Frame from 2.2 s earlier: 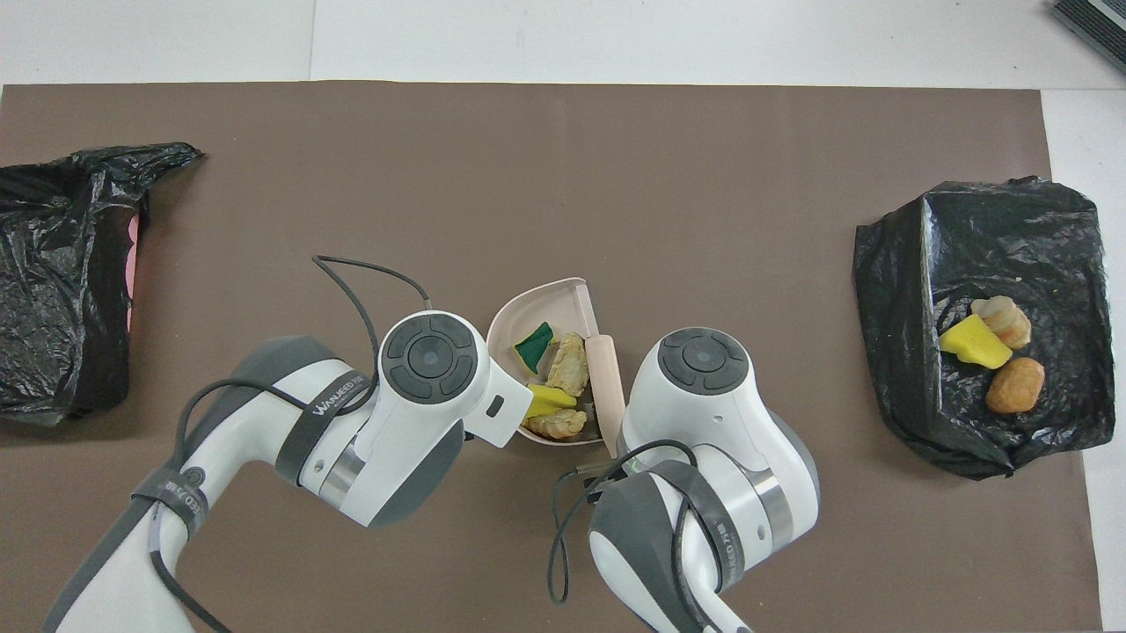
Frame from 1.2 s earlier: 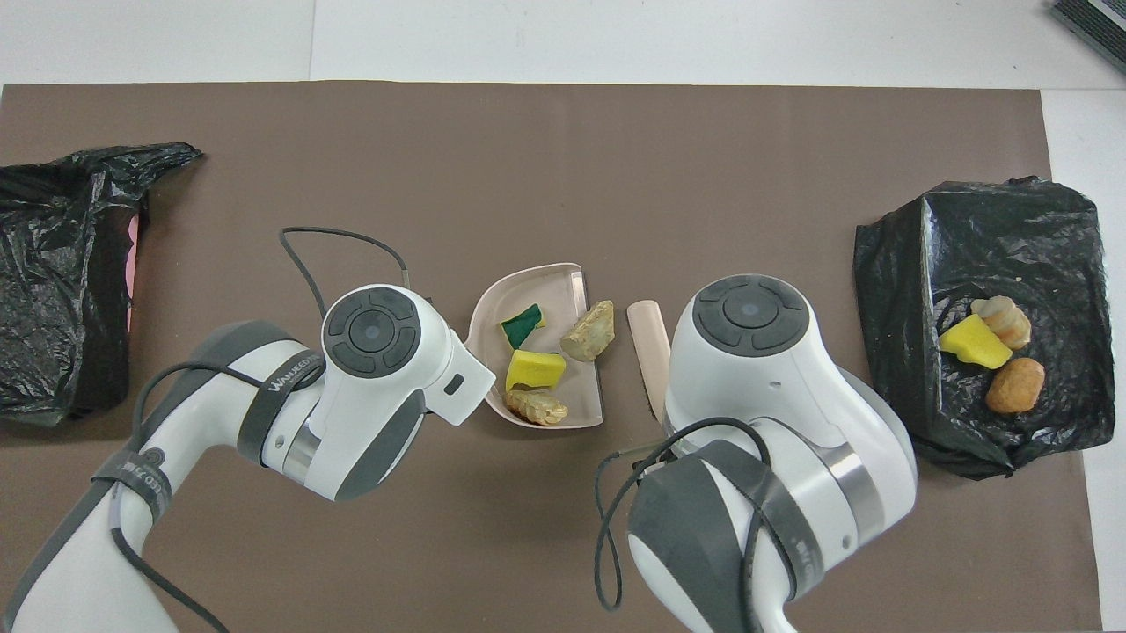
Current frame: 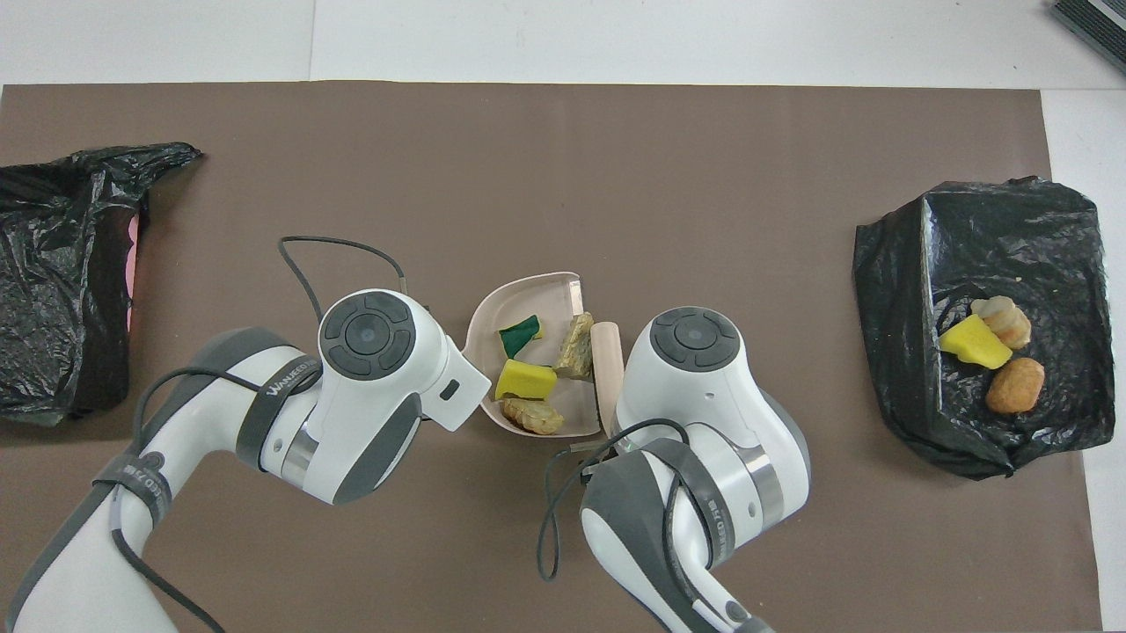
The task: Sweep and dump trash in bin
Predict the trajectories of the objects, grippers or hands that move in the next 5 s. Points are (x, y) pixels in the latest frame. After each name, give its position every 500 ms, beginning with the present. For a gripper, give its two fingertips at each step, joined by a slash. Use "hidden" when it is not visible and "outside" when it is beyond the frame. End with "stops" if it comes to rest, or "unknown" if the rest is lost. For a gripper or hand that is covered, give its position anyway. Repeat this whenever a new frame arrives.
pale pink dustpan: (515, 357) (490, 352) (397, 303) (269, 251) (123, 227) (17, 230) (0, 262) hidden hidden hidden (0, 290)
beige hand brush: (617, 420) (597, 425) (598, 462) (587, 526) (601, 538) stops
yellow sponge piece: (524, 380) (481, 373) (387, 330) (261, 286) (117, 268) (21, 264) hidden hidden hidden hidden (3, 329)
dark green scrap: (519, 334) (492, 336) (395, 292) (264, 244) (115, 224) (14, 220) hidden hidden hidden hidden hidden
pale angular bread chunk: (575, 346) (531, 343) (437, 294) (311, 239) (165, 215) (41, 218) (0, 255) (2, 271) (2, 283) (0, 288) hidden
tan oval food piece: (531, 415) (501, 410) (412, 365) (293, 319) (152, 299) (34, 299) (0, 329) (8, 359) (11, 376) stops
robot's left gripper: (432, 377)/(430, 354) (402, 362)/(402, 339) (303, 325)/(300, 302) (165, 290)/(158, 265) outside outside outside outside outside outside outside
robot's right gripper: (612, 499)/(592, 500) (622, 501)/(602, 503) (608, 546)/(586, 547) (599, 604)/(579, 604) (613, 618)/(594, 618) (625, 612)/(579, 613) (662, 505)/(590, 507) (735, 398)/(658, 394) (822, 349)/(735, 341) (894, 324)/(801, 311) (947, 315)/(856, 291)

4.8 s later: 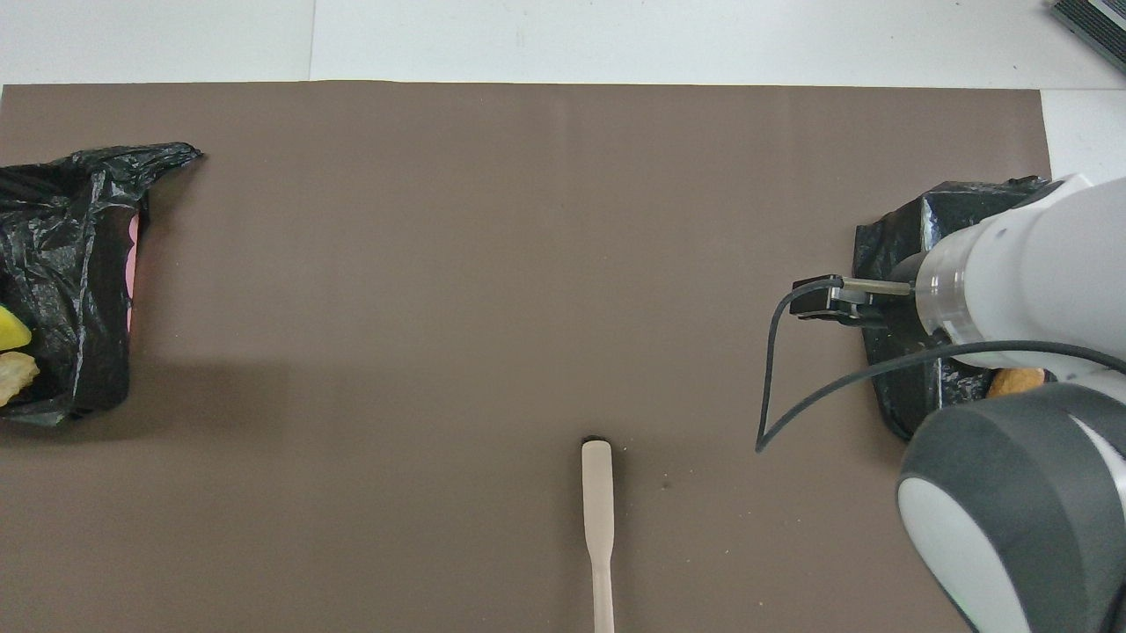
pale pink dustpan: hidden (38, 280) (206, 242) (355, 237) (455, 231) (555, 226) (583, 237) stops
robot's left gripper: outside outside (98, 287)/(86, 260) (306, 307)/(285, 290) (489, 290)/(465, 284) (578, 294)/(555, 292) (591, 301)/(569, 299) (594, 300)/(567, 299) (568, 282)/(499, 278) (414, 280)/(333, 271) (200, 295)/(99, 279)
robot's right gripper: (926, 315)/(832, 296) (995, 317)/(901, 292) (1107, 324)/(1010, 308) (1117, 329)/(1017, 319) (1113, 345)/(1014, 336) outside/(1035, 351) outside/(1038, 352) outside/(1038, 350) outside/(1038, 350) outside/(1051, 355) outside/(1046, 355)

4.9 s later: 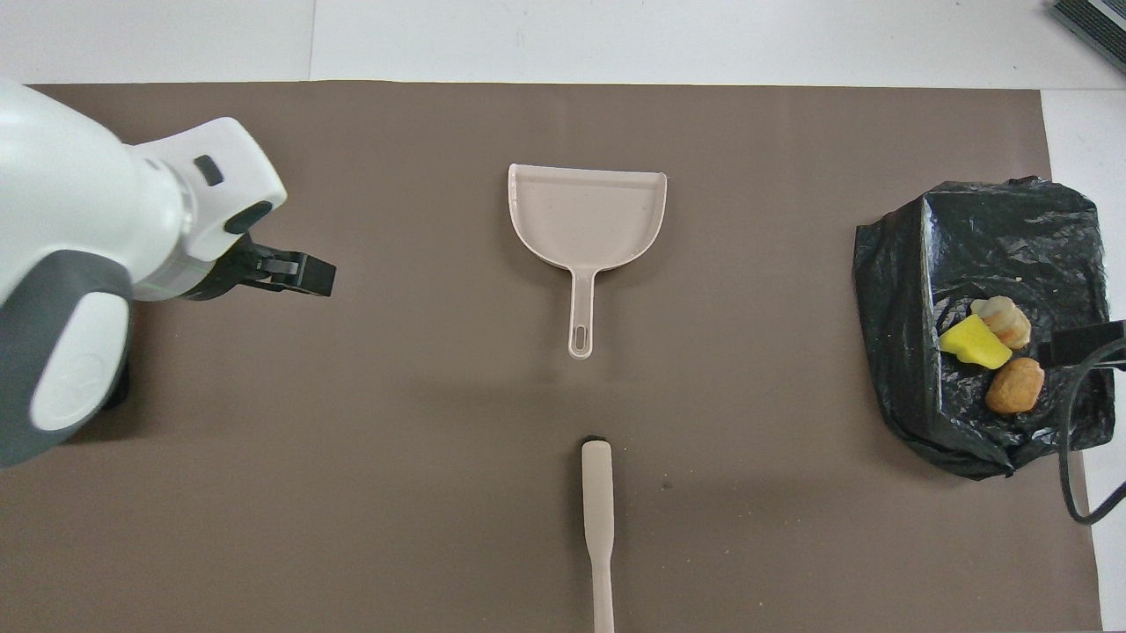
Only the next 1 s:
robot's left gripper: (217, 294)/(119, 278) (116, 299)/(4, 285) (120, 321)/(10, 306)

